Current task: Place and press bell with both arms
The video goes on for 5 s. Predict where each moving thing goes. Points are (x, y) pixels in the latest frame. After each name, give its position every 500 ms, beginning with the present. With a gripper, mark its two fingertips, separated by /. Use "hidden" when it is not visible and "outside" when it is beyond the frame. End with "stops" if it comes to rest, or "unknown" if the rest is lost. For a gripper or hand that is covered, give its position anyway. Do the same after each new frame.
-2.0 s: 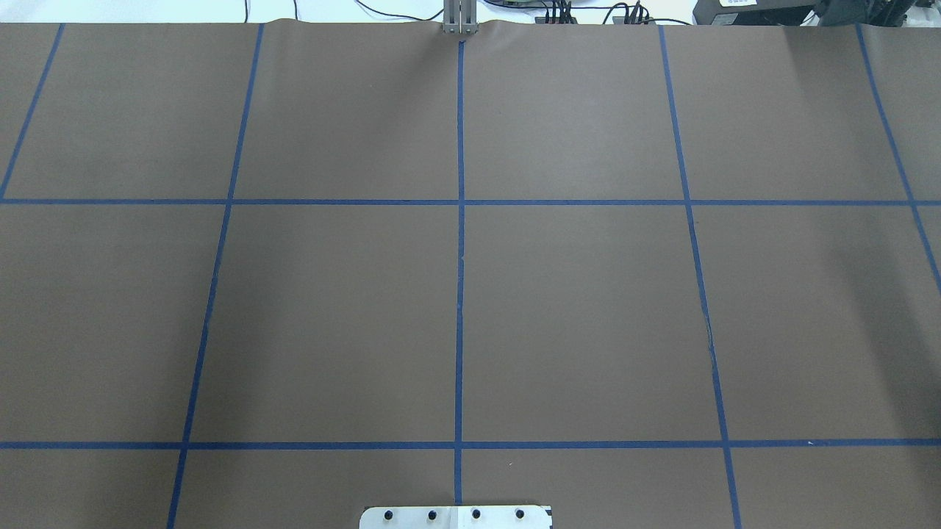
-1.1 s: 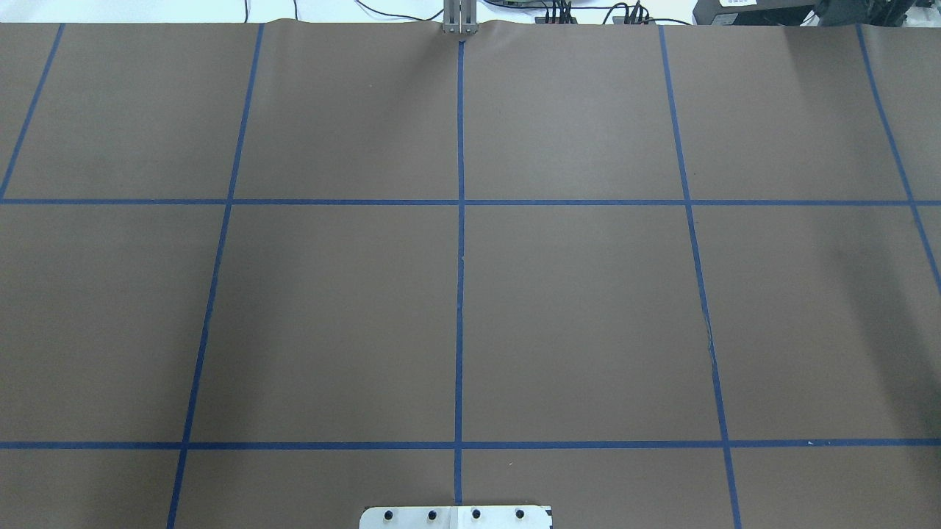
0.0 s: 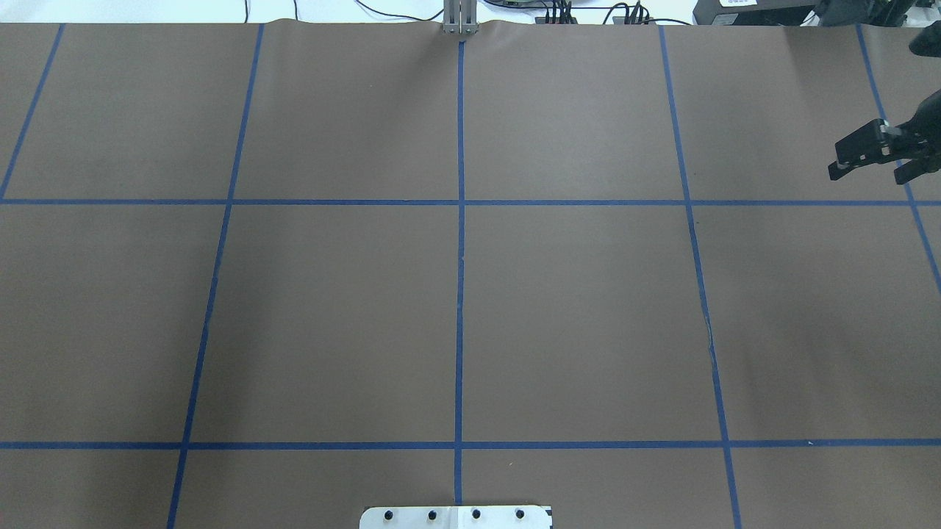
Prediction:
robot's right gripper: (836, 174)/(897, 178) (811, 183)/(873, 186) (807, 186)/(868, 189) (802, 189)/(863, 191) stops

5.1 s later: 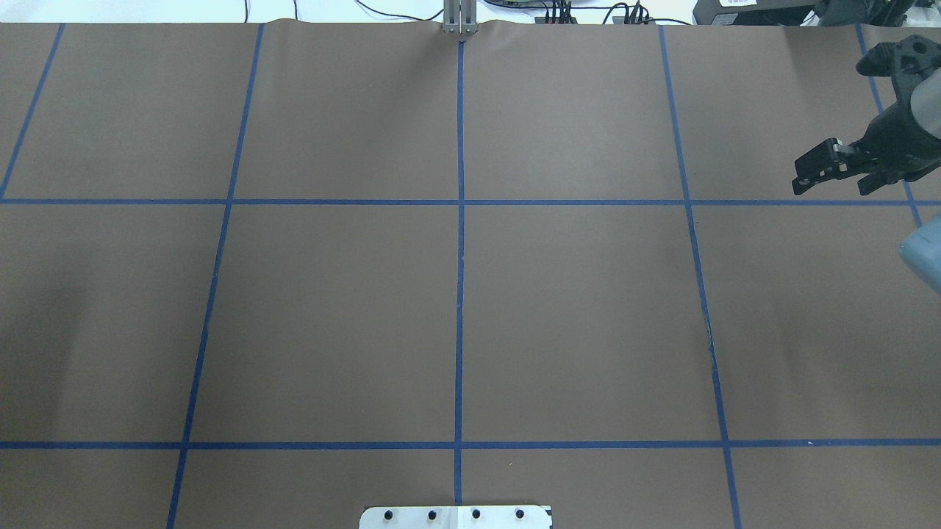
light blue bell: hidden hidden hidden (2, 300) (73, 240) (256, 235) hidden hidden (462, 254) stops
robot's left gripper: outside outside outside outside/(7, 336) (74, 246)/(117, 253) (249, 244)/(294, 247) (384, 253)/(426, 251) (430, 257)/(468, 256) (440, 267)/(479, 266) (434, 240)/(488, 239) (362, 185)/(419, 191)
robot's right gripper: (797, 190)/(858, 190) (799, 189)/(860, 189) (805, 191)/(867, 191) (809, 189)/(872, 188) (814, 189)/(877, 188) (814, 187)/(877, 184) (809, 176)/(870, 169) (792, 160)/(851, 152) (787, 157)/(845, 149) (774, 147)/(832, 139) (697, 151)/(752, 143)

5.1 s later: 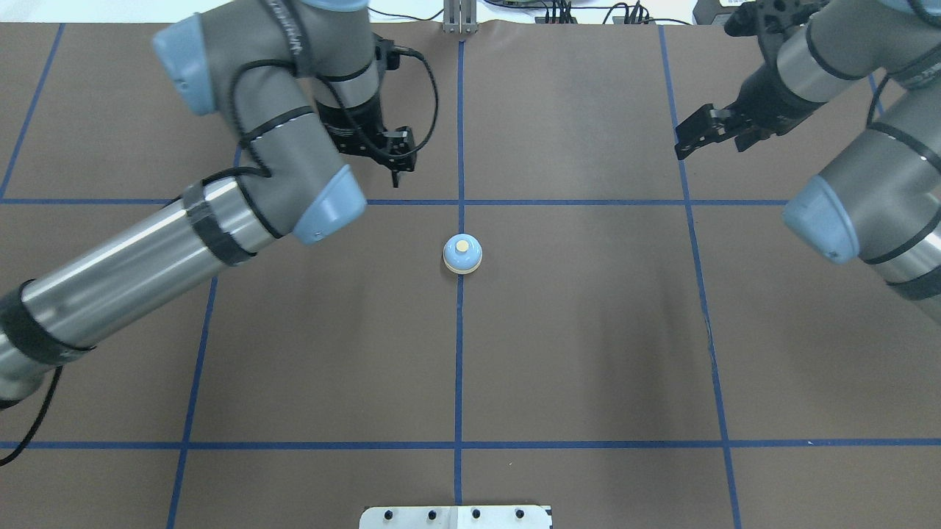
robot's left gripper: (331, 183)/(389, 191) (126, 171)/(185, 189) outside outside outside outside outside stops
robot's right gripper: (675, 155)/(730, 148) (566, 181)/(624, 176) (475, 200)/(535, 197) (424, 219)/(480, 215) (445, 249)/(459, 247) (458, 250)/(458, 250) (460, 248)/(460, 248) (463, 247)/(463, 247) (465, 247)/(465, 247) (463, 246)/(463, 246) (458, 232)/(459, 232)

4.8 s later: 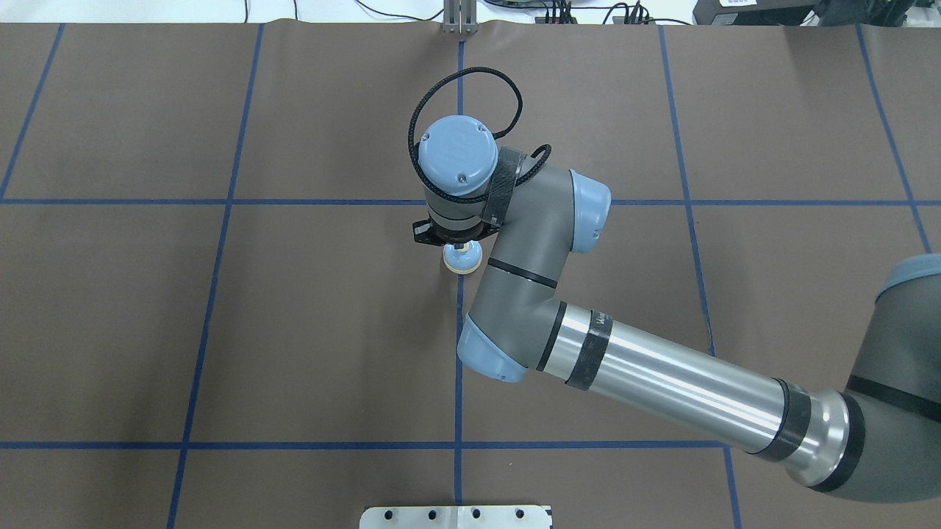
robot's right gripper: (459, 240)/(459, 240) (466, 200)/(489, 199) (560, 132)/(617, 128) (747, 80)/(801, 70) outside outside outside outside outside outside outside

